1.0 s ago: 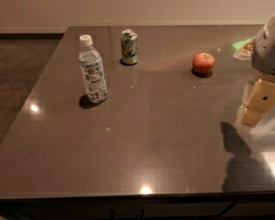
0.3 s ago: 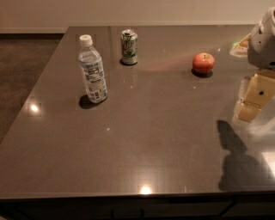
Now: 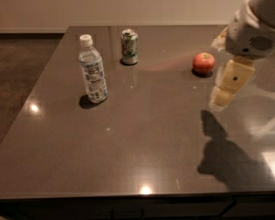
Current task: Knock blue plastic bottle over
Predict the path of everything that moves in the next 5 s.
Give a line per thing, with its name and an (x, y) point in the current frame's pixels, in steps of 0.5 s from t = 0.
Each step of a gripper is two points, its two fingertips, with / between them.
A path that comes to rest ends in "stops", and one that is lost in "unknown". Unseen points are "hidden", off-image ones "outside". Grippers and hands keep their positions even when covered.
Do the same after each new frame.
robot gripper: (216, 107)/(214, 46) (184, 99)/(188, 42) (157, 96)/(166, 42) (136, 93)/(149, 41) (123, 88)/(137, 39) (113, 83)/(126, 36) (105, 82)/(118, 37) (96, 84)/(110, 39) (89, 86)/(103, 41) (87, 83)/(98, 46) (86, 79)/(94, 53)

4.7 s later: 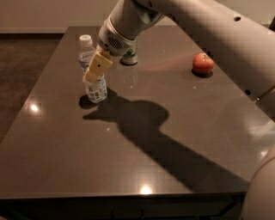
clear plastic water bottle with blue label: (93, 71) (92, 71) (99, 65) (109, 57) (119, 55) (128, 57) (134, 61) (138, 66) (140, 70) (142, 74) (143, 78)
robot gripper: (86, 82)/(96, 49) (86, 78)/(93, 55) (94, 71)/(99, 53) (105, 64)/(109, 47) (115, 63)/(118, 46) (123, 65)/(126, 48) (130, 69)/(131, 52) (134, 74)/(134, 56) (136, 78)/(135, 60) (137, 82)/(136, 64) (138, 87)/(137, 69)

